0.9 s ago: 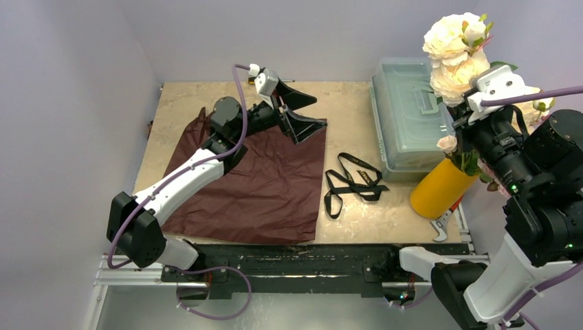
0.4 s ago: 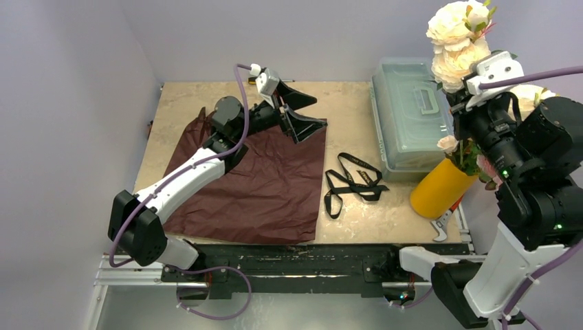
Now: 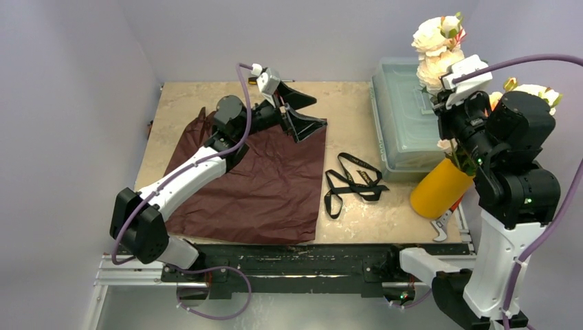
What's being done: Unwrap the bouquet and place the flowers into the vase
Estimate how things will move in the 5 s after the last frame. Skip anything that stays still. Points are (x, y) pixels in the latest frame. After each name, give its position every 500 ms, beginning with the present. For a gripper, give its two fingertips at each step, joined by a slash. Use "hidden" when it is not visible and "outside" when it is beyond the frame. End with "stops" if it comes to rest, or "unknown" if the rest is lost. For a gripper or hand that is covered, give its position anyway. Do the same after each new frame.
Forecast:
cream rose stem: (442, 69) (437, 82) (437, 85) (458, 87) (470, 90) (460, 94) (447, 99) (451, 96) stops
bunch of cream, peach and pink roses: (508, 133) (511, 136) (512, 137) (521, 137) (525, 136) (522, 134) stops
robot's right gripper: (437, 101)/(437, 101) (434, 118)/(434, 118) (436, 116)/(436, 116) (462, 107)/(462, 107) (458, 123)/(458, 123) (454, 126)/(454, 126) (443, 130)/(454, 130) (431, 122)/(463, 121) (423, 118)/(464, 111) (426, 102)/(470, 91) (425, 61)/(472, 45)

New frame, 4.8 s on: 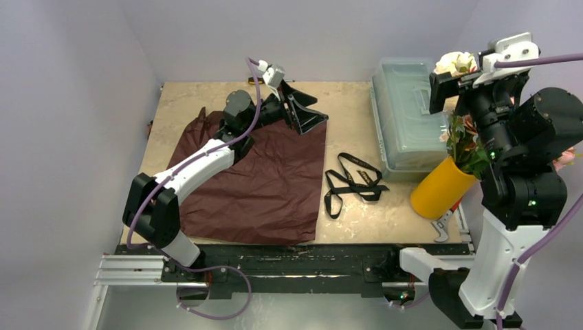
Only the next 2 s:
robot's left gripper: (316, 99)/(326, 114) (314, 102)/(325, 116) (309, 99)/(321, 111) (250, 85)/(266, 83) (215, 114)/(238, 116)
robot's right gripper: (431, 72)/(479, 58) (396, 40)/(436, 20) (346, 41)/(379, 11) (301, 82)/(325, 58) (291, 131)/(311, 113)

